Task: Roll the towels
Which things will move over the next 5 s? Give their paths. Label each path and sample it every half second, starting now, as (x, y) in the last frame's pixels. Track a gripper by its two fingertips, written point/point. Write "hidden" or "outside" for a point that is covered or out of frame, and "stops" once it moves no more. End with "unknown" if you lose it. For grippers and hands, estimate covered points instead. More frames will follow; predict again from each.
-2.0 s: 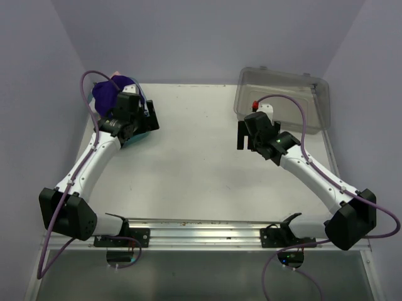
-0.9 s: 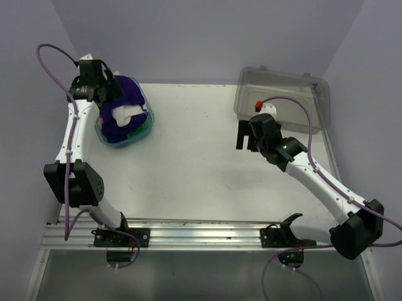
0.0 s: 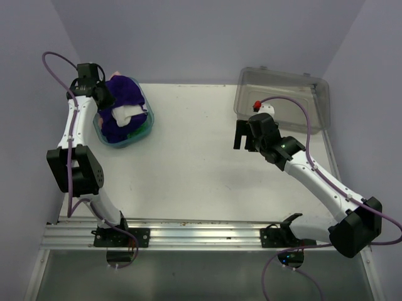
purple towel with loop: (117, 93) (117, 94) (123, 99) (149, 111) (180, 133) (196, 144) (195, 142) (193, 134) (194, 139) (195, 146) (195, 146)
robot's left gripper: (111, 104)/(111, 104) (108, 92)/(108, 92) (135, 84)/(135, 84) (162, 87)/(162, 87) (199, 137)/(199, 137) (199, 144)/(199, 144) (197, 144)/(197, 144) (193, 140)/(193, 140) (187, 115)/(187, 115) (177, 151)/(192, 153) (149, 142)/(165, 139)
robot's right gripper: (237, 140)/(259, 141) (237, 140)/(259, 141) (236, 140)/(259, 141) (238, 139)/(261, 140) (246, 136)/(270, 138) (235, 147)/(257, 148) (206, 172)/(225, 168) (214, 152)/(214, 152) (236, 120)/(236, 120) (241, 165)/(256, 165) (225, 157)/(242, 156)

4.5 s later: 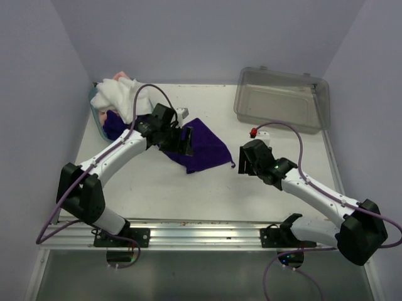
purple towel with loop: (195, 146) (195, 146) (195, 146) (195, 146) (195, 146) (194, 147) (195, 150) (201, 153) (209, 155) (209, 155) (204, 143)
robot's left gripper: (177, 151)/(192, 154) (151, 143)/(168, 140) (149, 139)/(162, 135) (153, 136)/(162, 133) (155, 137)/(159, 136) (159, 135)/(159, 135) (164, 131)/(164, 131) (176, 119)/(183, 118) (174, 139)/(193, 139) (180, 175)/(195, 175) (197, 166)/(197, 166)
robot's right gripper: (241, 166)/(256, 166) (225, 157)/(243, 156) (224, 157)/(242, 156) (222, 158)/(241, 157) (220, 158)/(238, 156) (223, 160)/(233, 159) (226, 156)/(226, 156) (237, 169)/(237, 169) (236, 169)/(245, 169) (233, 174)/(244, 174) (232, 162)/(232, 162)

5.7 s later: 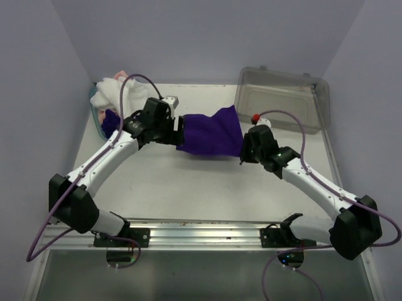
purple towel with loop: (212, 134) (215, 144) (215, 144) (215, 144) (211, 151) (209, 153) (210, 148) (208, 155) (207, 158) (208, 154) (209, 148)
robot's left gripper: (166, 138)/(184, 141) (172, 158)/(184, 159) (177, 166)/(187, 165) (187, 163)/(187, 163) (179, 172)/(179, 172) (177, 178)/(177, 178) (181, 167)/(181, 167) (178, 184)/(178, 184) (178, 184)/(178, 184) (178, 184)/(178, 184) (182, 159)/(182, 159)
robot's right gripper: (240, 153)/(244, 154) (248, 169)/(258, 170) (247, 167)/(257, 168) (248, 167)/(258, 168) (243, 170)/(252, 171) (238, 178)/(246, 179) (242, 158)/(242, 158) (252, 182)/(259, 183) (242, 180)/(250, 182) (240, 179)/(240, 179) (241, 146)/(241, 146)

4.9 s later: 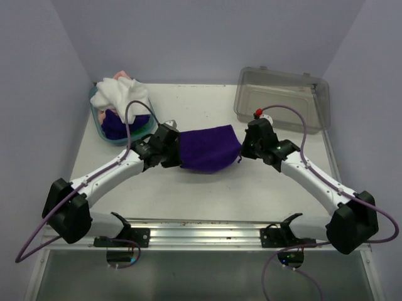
purple towel with loop: (208, 149) (211, 146) (199, 139) (204, 158) (206, 165) (204, 157) (205, 156) (205, 155) (206, 160) stops
robot's left gripper: (182, 163)/(182, 163) (177, 135)/(177, 135) (157, 121)/(157, 121) (163, 138)/(163, 138) (171, 137)/(171, 137) (172, 126)/(172, 126) (163, 106)/(163, 106) (152, 119)/(152, 119) (171, 136)/(171, 136) (172, 131)/(172, 131) (169, 151)/(169, 151)
robot's right gripper: (241, 150)/(241, 150) (247, 131)/(247, 131) (252, 125)/(252, 125) (256, 143)/(256, 143) (238, 142)/(238, 142) (236, 121)/(236, 121) (251, 111)/(251, 111) (260, 127)/(260, 127) (241, 140)/(241, 140) (234, 127)/(234, 127) (239, 146)/(239, 146)

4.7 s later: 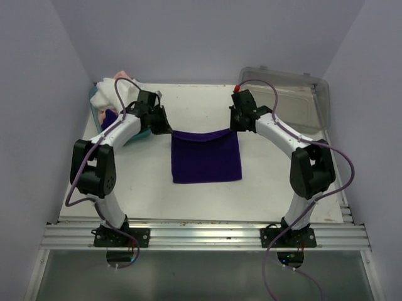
purple towel with loop: (206, 157) (207, 162) (208, 166) (208, 167) (208, 167) (208, 167) (208, 166) (204, 162) (204, 162) (204, 164) (204, 166)
robot's left gripper: (172, 132)/(172, 132) (169, 154)/(169, 154) (174, 174)/(174, 174) (173, 174)/(173, 174) (169, 174)/(178, 172) (180, 160)/(183, 159) (184, 156)/(187, 155) (195, 136)/(200, 136) (190, 135)/(197, 135) (174, 159)/(182, 159) (175, 187)/(183, 186)
robot's right gripper: (234, 128)/(234, 128) (241, 152)/(241, 152) (243, 169)/(243, 169) (242, 169)/(242, 169) (238, 170)/(248, 170) (235, 154)/(237, 154) (238, 155)/(238, 155) (232, 187)/(232, 187) (229, 174)/(229, 174) (225, 180)/(225, 180) (229, 183)/(230, 183)

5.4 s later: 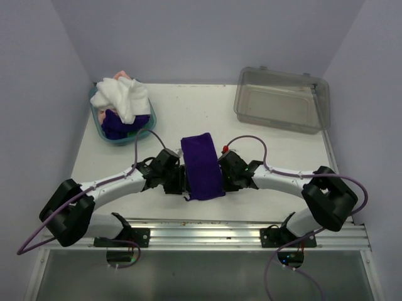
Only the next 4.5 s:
purple towel with loop: (203, 167) (203, 168) (203, 168) (203, 167) (202, 161) (200, 157) (199, 155) stops
robot's left gripper: (182, 192)/(191, 191) (186, 197)/(194, 196) (192, 197)/(192, 197) (190, 196)/(190, 196) (191, 183)/(191, 183) (186, 176)/(186, 176) (185, 173)/(187, 172) (178, 164)/(190, 161) (177, 175)/(187, 173) (174, 173)/(183, 171)
robot's right gripper: (223, 190)/(223, 190) (223, 189)/(227, 189) (222, 193)/(226, 193) (223, 192)/(223, 192) (219, 177)/(219, 177) (219, 170)/(219, 170) (218, 166)/(218, 166) (215, 161)/(218, 161) (206, 176)/(206, 176) (205, 173)/(207, 172)

